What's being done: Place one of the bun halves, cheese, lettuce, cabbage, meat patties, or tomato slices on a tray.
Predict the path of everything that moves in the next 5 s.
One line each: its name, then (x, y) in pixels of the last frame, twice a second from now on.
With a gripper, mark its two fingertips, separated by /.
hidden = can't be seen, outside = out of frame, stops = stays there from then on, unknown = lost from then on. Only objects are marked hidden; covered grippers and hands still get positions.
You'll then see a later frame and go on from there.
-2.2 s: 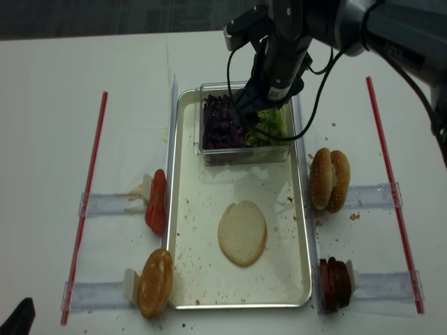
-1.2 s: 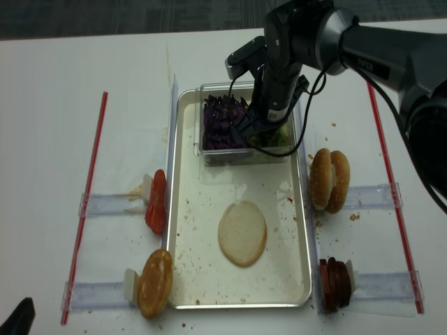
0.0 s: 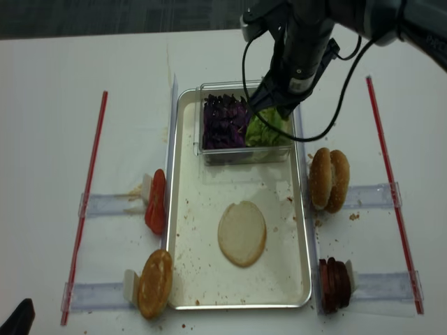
green lettuce piece: (280, 97) (286, 152) (256, 186) (235, 216) (238, 227) (236, 222) (238, 227) (239, 229) stops
right gripper: (281, 117)/(287, 114) (289, 173)/(295, 170) (264, 208)/(269, 206) (246, 237)/(251, 235) (248, 246)/(253, 243) (247, 241)/(252, 239) (247, 247)/(253, 244) (247, 249)/(253, 246) stops

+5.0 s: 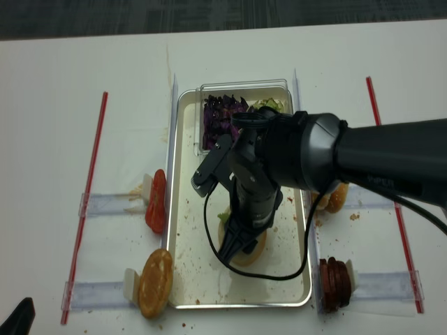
right gripper: (247, 252)/(253, 248) (245, 249)/(251, 245) (243, 245)/(249, 242) (243, 237)/(251, 232) (244, 228)/(253, 222) (251, 211)/(262, 205) (309, 154)/(320, 148) (370, 113)/(383, 109) (395, 145)/(408, 142) (411, 206)/(423, 206) (427, 267)/(438, 271)

